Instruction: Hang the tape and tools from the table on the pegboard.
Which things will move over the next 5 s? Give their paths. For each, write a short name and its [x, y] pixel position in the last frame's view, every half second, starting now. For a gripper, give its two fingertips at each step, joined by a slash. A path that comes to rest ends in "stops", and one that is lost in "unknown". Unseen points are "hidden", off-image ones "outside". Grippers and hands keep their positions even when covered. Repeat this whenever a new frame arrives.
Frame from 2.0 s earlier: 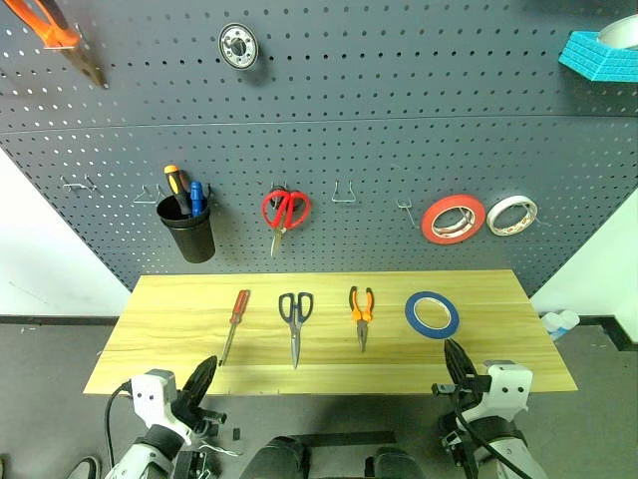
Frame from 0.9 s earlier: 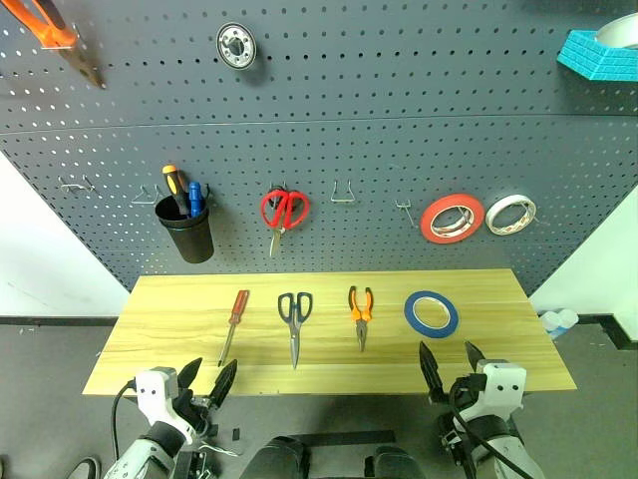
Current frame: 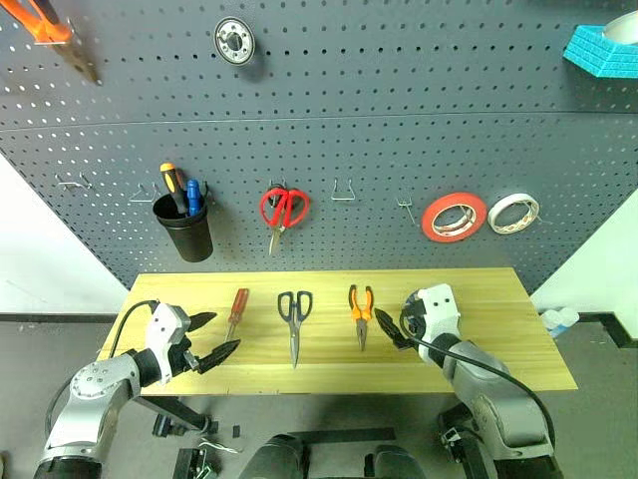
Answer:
blue tape roll: [432, 313] [433, 307] [428, 295] [430, 289] [428, 287] [428, 285] [421, 288] [415, 291] [407, 310] [411, 291] [421, 275]
orange-handled pliers: [361, 315] [361, 308] [355, 299] [356, 294] [354, 292] [353, 291] [354, 291] [355, 291] [358, 292] [359, 294] [355, 297]
left gripper: [217, 314]/[241, 340] [227, 313]/[250, 341] [233, 315]/[257, 345] [235, 314]/[260, 344] [234, 316]/[261, 346] [233, 315]/[260, 346] [234, 312]/[262, 342] [235, 308]/[264, 337] [238, 302]/[267, 329] [242, 296]/[269, 323] [240, 292]/[266, 317]
right gripper: [375, 308]/[415, 298] [378, 314]/[418, 302] [377, 307]/[418, 298] [383, 302]/[423, 295] [383, 298]/[422, 290] [384, 293]/[421, 285] [388, 300]/[413, 293] [392, 307]/[405, 300] [390, 328]/[399, 321] [389, 315]/[400, 305] [393, 298]/[407, 288]

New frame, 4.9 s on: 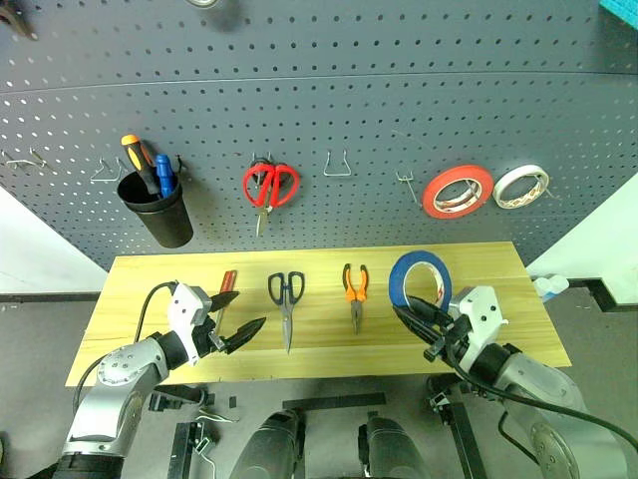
blue tape roll: [420, 282] [427, 244] [406, 222] [399, 208] [394, 207] [392, 206] [392, 200] [393, 199] [396, 201] [402, 201] [402, 201]
left gripper: [239, 292]/[266, 317] [241, 290]/[267, 315] [240, 290]/[266, 314] [238, 287]/[265, 311] [232, 283]/[258, 313] [233, 273]/[256, 308] [225, 271]/[249, 305] [225, 271]/[249, 305] [225, 285]/[248, 320] [223, 302]/[246, 336] [221, 311]/[244, 344]
right gripper: [393, 306]/[407, 296] [394, 263]/[410, 255] [375, 242]/[390, 234] [368, 227]/[383, 220] [364, 226]/[379, 219] [363, 225]/[377, 218] [363, 218]/[377, 212] [356, 219]/[387, 206] [348, 247]/[390, 230] [331, 290]/[364, 266] [332, 281]/[366, 270]

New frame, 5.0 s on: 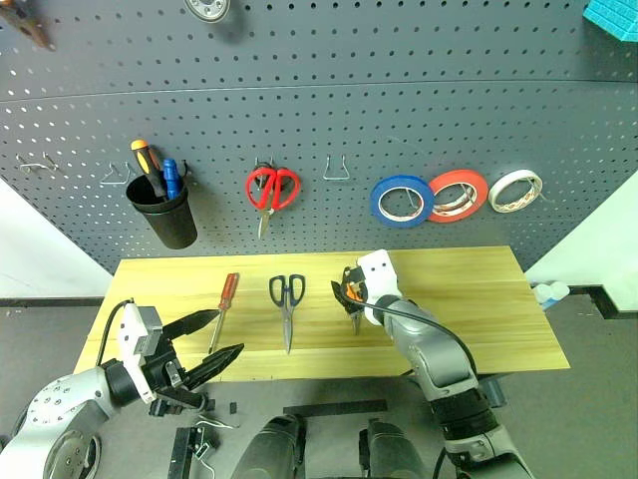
orange-handled pliers: [355, 298] [354, 298] [354, 297] [351, 296] [351, 295] [351, 294] [361, 291] stops
right gripper: [332, 281]/[366, 270] [334, 289]/[376, 280] [333, 290]/[378, 284] [338, 292]/[376, 286] [338, 290]/[374, 285] [338, 290]/[371, 284] [350, 288]/[363, 285] [346, 289]/[366, 284] [337, 289]/[377, 282] [347, 286]/[385, 279] [345, 290]/[382, 284]

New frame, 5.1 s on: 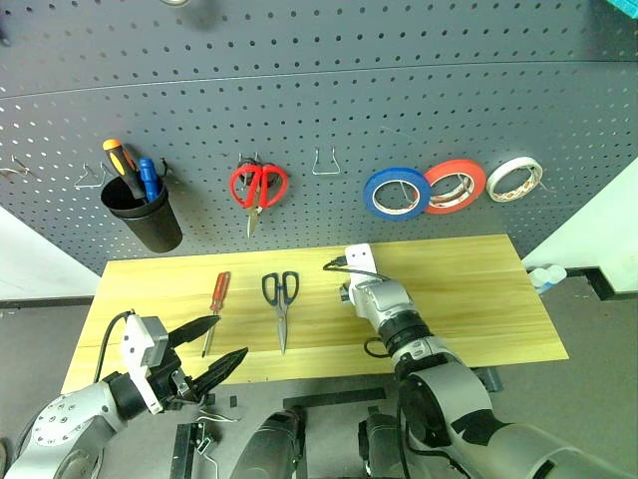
orange-handled pliers: [364, 287] [368, 285] [371, 284] [370, 284] [370, 284] [370, 284] [368, 284] [366, 283] [366, 280] [368, 279] [374, 279]
left gripper: [221, 316]/[248, 348] [221, 316]/[248, 347] [221, 314]/[248, 345] [222, 311]/[250, 341] [224, 311]/[251, 341] [225, 314]/[252, 344] [226, 317]/[253, 347] [228, 320]/[255, 351] [227, 326]/[254, 359] [227, 329]/[254, 362] [227, 322]/[254, 356]
right gripper: [345, 290]/[382, 284] [358, 285]/[376, 282] [358, 285]/[377, 281] [345, 285]/[385, 279] [348, 283]/[388, 282] [355, 281]/[393, 287] [351, 280]/[389, 285] [350, 279]/[387, 285] [349, 281]/[386, 286] [358, 284]/[379, 286] [367, 285]/[377, 286]

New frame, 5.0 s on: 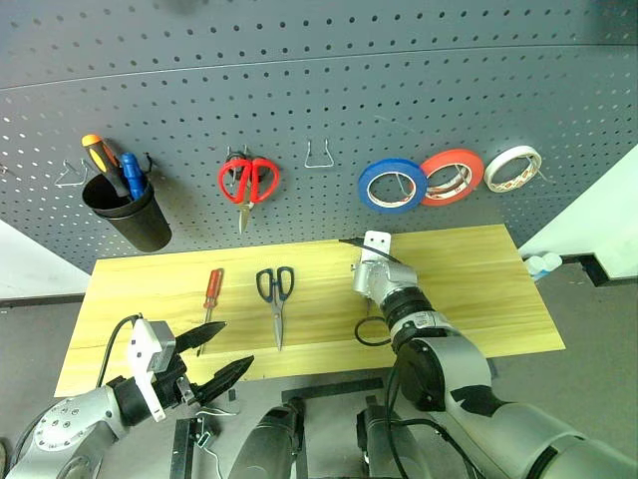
blue tape roll: [392, 186] [393, 185] [394, 186] [394, 187] [393, 188] [388, 188] [387, 187] [383, 187] stops
orange-handled pliers: [374, 279] [389, 281] [388, 303] [359, 273] [338, 213] [319, 137] [312, 110] [316, 112] [306, 91] [308, 69] [307, 69]
left gripper: [227, 322]/[254, 356] [227, 317]/[254, 349] [227, 312]/[253, 343] [230, 306]/[255, 337] [230, 302]/[254, 333] [232, 300]/[256, 330] [229, 294]/[256, 322] [219, 279]/[251, 306] [217, 273]/[249, 301] [214, 271]/[245, 300] [207, 271]/[239, 299]
right gripper: [367, 285]/[377, 286] [384, 289]/[393, 289] [383, 310]/[394, 308] [354, 280]/[369, 276] [328, 222]/[352, 213] [305, 153]/[336, 138] [297, 125]/[329, 112] [303, 124]/[333, 112] [291, 105]/[325, 92] [292, 84]/[328, 72] [292, 82]/[327, 72]

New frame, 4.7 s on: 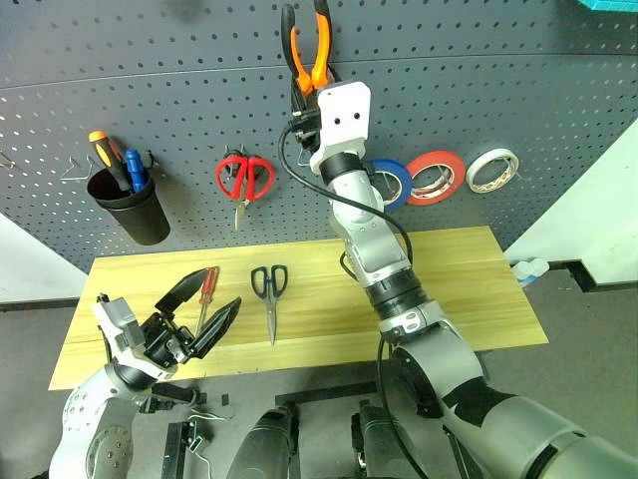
blue tape roll: [379, 186] [379, 186] [379, 185] [380, 185] [380, 184] [382, 184] [386, 186] [390, 188] [391, 188] [393, 188] [396, 190]
orange-handled pliers: [309, 64] [306, 72] [304, 82] [306, 102] [311, 125] [314, 144] [318, 146] [323, 147] [324, 148] [328, 149] [332, 151]
left gripper: [209, 268]/[241, 296] [206, 272]/[238, 301] [202, 276]/[235, 305] [199, 278]/[233, 306] [200, 277]/[233, 306] [203, 275]/[235, 305] [208, 276]/[238, 306] [218, 281]/[249, 307] [229, 292]/[263, 306] [228, 291]/[267, 296] [231, 288]/[273, 286]
right gripper: [293, 79]/[329, 67] [291, 84]/[326, 75] [289, 93]/[323, 85] [287, 105]/[325, 96] [283, 106]/[331, 95] [283, 108]/[336, 94] [298, 123]/[351, 106] [324, 155]/[376, 134] [327, 186]/[371, 158] [316, 207]/[354, 175] [315, 209]/[352, 176]

